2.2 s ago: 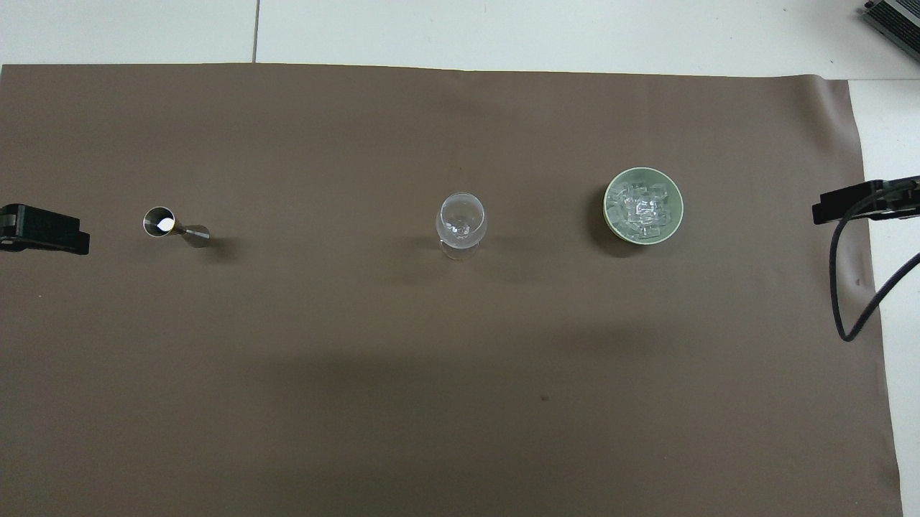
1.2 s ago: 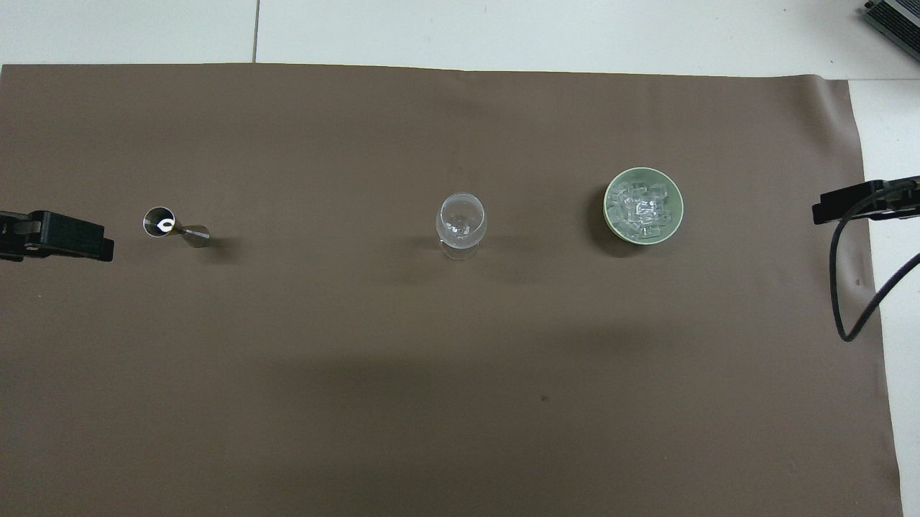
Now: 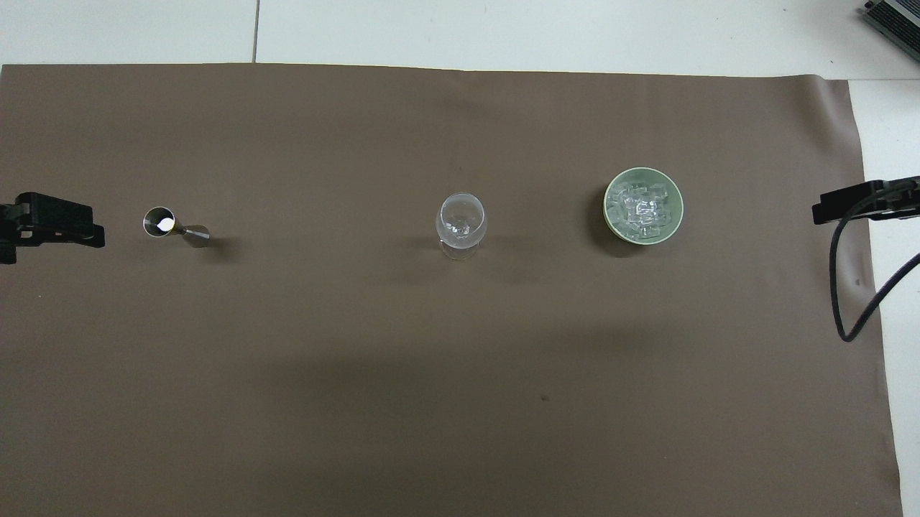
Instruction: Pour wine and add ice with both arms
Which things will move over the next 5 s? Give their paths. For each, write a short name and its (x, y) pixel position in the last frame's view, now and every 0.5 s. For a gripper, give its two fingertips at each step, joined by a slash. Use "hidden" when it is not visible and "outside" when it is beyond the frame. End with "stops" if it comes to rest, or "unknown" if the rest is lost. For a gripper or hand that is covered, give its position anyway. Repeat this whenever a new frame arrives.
robot's left gripper: (96, 236)/(12, 252) (97, 234)/(24, 271) (98, 231)/(52, 294) (104, 220)/(72, 291) (92, 222)/(74, 296) (89, 210)/(81, 279) (87, 210)/(86, 271) (93, 208)/(95, 265) (116, 216)/(122, 268) (136, 220)/(147, 269) (156, 214)/(171, 261)

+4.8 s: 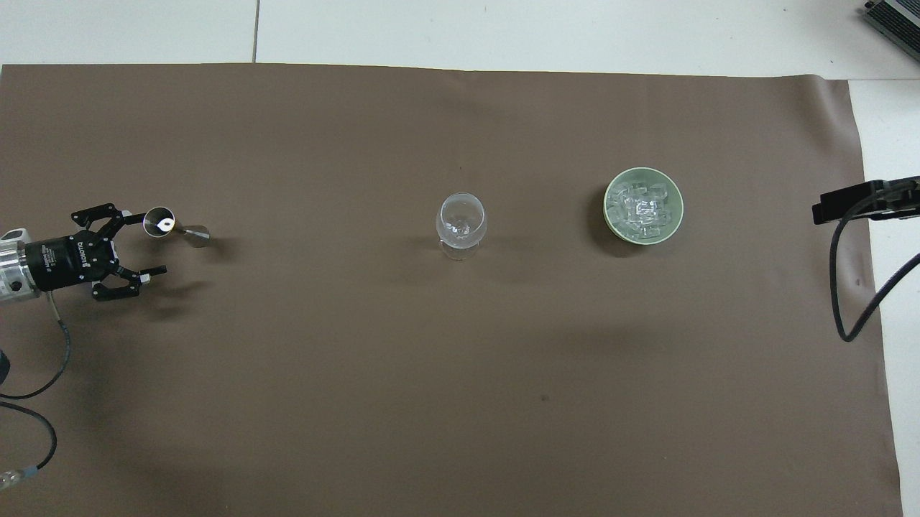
robot's left gripper: (150, 217)/(164, 265) (167, 213)/(183, 260) (178, 213)/(194, 259) (182, 213)/(197, 258) (185, 215)/(199, 255) (187, 217)/(199, 251) (189, 219)/(199, 247) (191, 222)/(199, 244) (191, 224)/(198, 241) stops

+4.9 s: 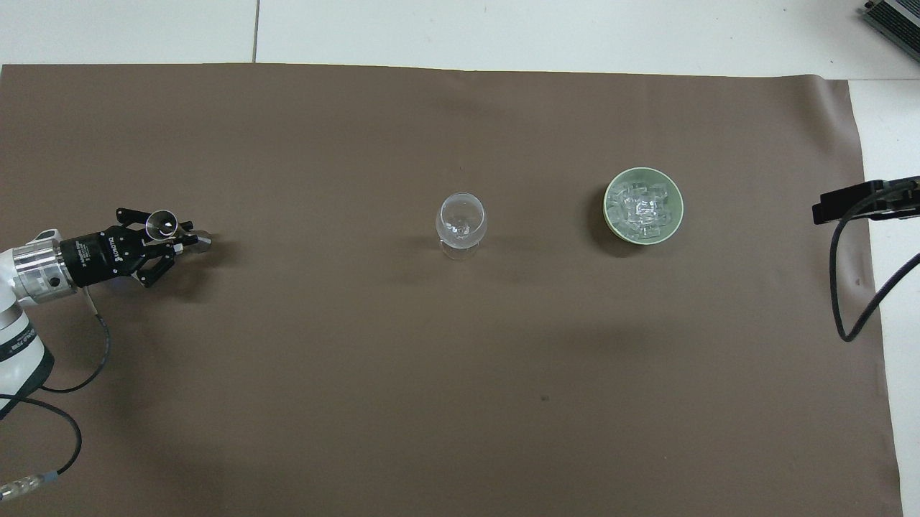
steel jigger: (178, 231) (177, 230) (175, 224) (188, 203) (217, 186) (260, 178) (312, 178) (352, 181) (382, 187) (399, 189) (417, 192)
robot's left gripper: (192, 225)/(196, 236) (192, 225)/(196, 236) (187, 218)/(191, 228) (202, 200)/(206, 211) (233, 179)/(236, 192) (263, 172)/(267, 185) (331, 173)/(336, 186) (362, 177)/(367, 190) (389, 183)/(395, 197) (402, 185)/(409, 198) (418, 187)/(425, 200)

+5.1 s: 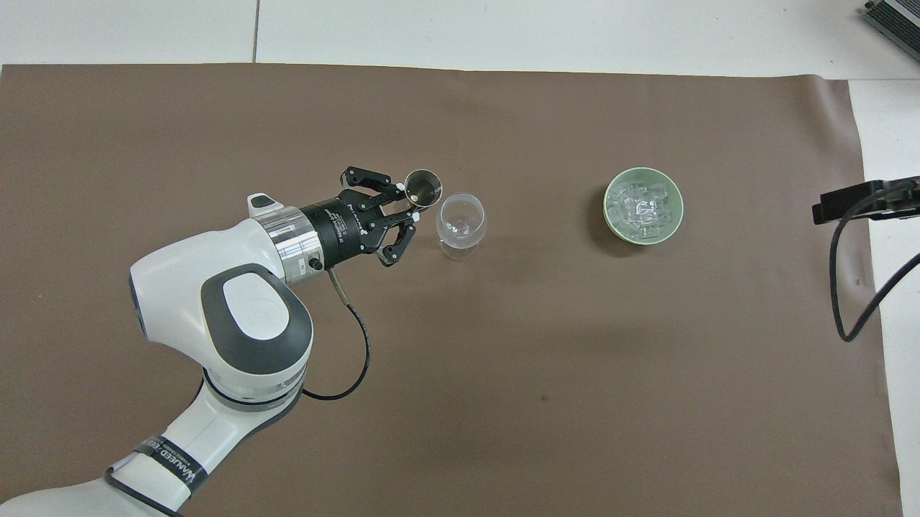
robot's left gripper: (419, 187)/(426, 201) (422, 187)/(429, 200) (423, 183)/(429, 196) (424, 174)/(431, 188) (422, 172)/(428, 185) stops

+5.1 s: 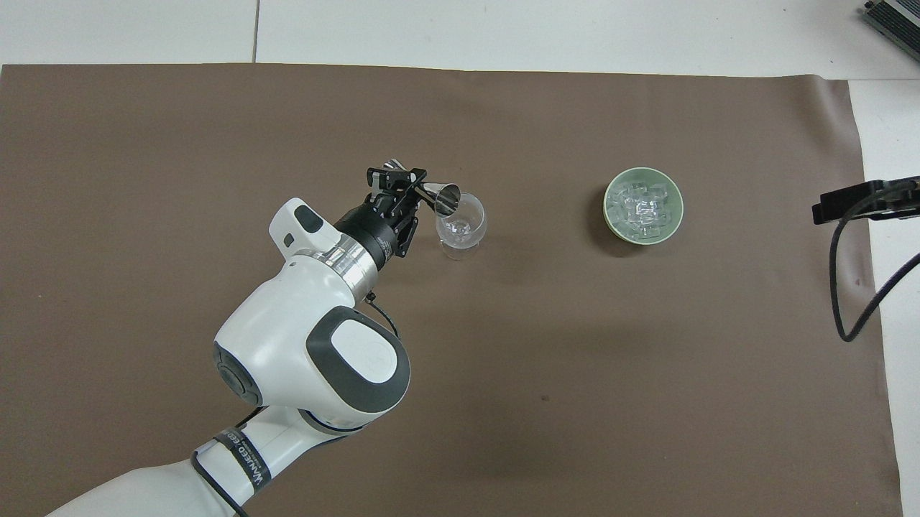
steel jigger: (424, 188) (422, 188) (422, 189) (424, 189) (422, 184) (417, 177) (414, 174) (413, 172) stops
robot's left gripper: (420, 170)/(422, 182) (417, 170)/(418, 182) (418, 171)/(419, 183) (424, 172)/(424, 184) (423, 166)/(423, 178) (418, 161)/(417, 172) (416, 157)/(414, 168) (415, 156)/(413, 167) stops

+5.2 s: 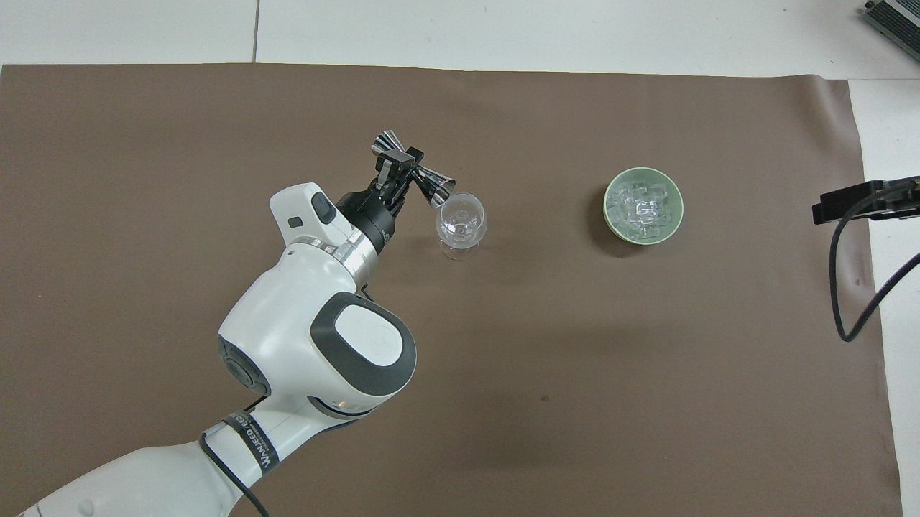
steel jigger: (413, 167) (415, 168) (415, 169) (414, 173) (418, 178) (420, 175) (410, 161) (395, 148) (378, 142) (359, 140) (346, 142)
robot's left gripper: (415, 150)/(413, 161) (417, 151)/(415, 162) (417, 151)/(415, 162) (414, 160)/(413, 171) (412, 159)/(413, 171) (416, 157)/(418, 169) (406, 140)/(409, 153) (390, 124)/(393, 138) (378, 113)/(383, 127) (362, 119)/(366, 135) (340, 129)/(345, 145)
robot's right gripper: (901, 210)/(820, 214) (901, 210)/(820, 214) (901, 210)/(820, 214) (901, 210)/(820, 214) (901, 210)/(821, 214) (886, 217)/(807, 211) (763, 213)/(700, 205) (702, 211)/(647, 206) (690, 217)/(636, 216) (677, 214)/(626, 214) (669, 215)/(630, 215)

